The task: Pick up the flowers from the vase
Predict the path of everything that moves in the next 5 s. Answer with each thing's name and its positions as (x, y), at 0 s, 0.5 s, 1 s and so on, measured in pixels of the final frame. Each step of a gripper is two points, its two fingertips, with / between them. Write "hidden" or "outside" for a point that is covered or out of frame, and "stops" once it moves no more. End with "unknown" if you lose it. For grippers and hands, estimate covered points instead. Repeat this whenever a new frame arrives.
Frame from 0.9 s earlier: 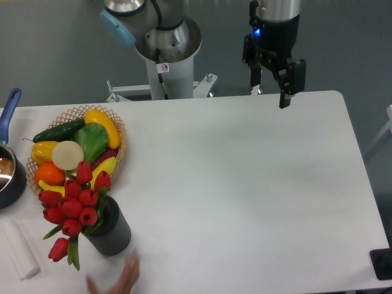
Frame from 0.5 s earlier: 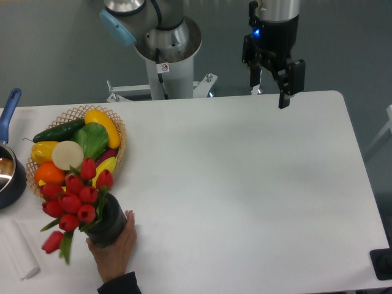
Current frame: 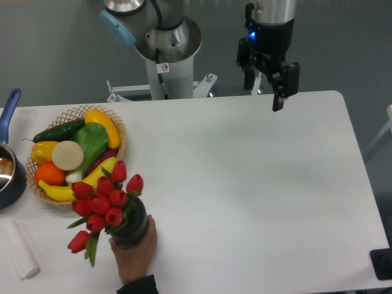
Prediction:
gripper: (275, 109)/(248, 88) (272, 117)/(239, 102) (248, 136)/(211, 120) (206, 160)/(174, 139) (177, 185)/(147, 159) (160, 195)/(133, 166) (152, 212)/(127, 182) (144, 224)/(121, 193) (136, 228)/(114, 196) (128, 226)/(112, 203) (123, 223)/(113, 208)

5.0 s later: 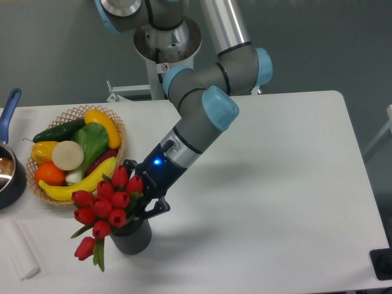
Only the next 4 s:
red tulip bouquet: (108, 212) (109, 209) (110, 202) (108, 188) (110, 184) (113, 179) (116, 173) (134, 165) (164, 164)
gripper: (123, 223)/(113, 208) (125, 221)/(114, 206) (125, 215)/(113, 200) (118, 201)/(104, 185) (122, 199)/(105, 183) (124, 197)/(106, 181) (121, 189)/(103, 172) (139, 184)/(117, 167) (169, 184)/(146, 168)

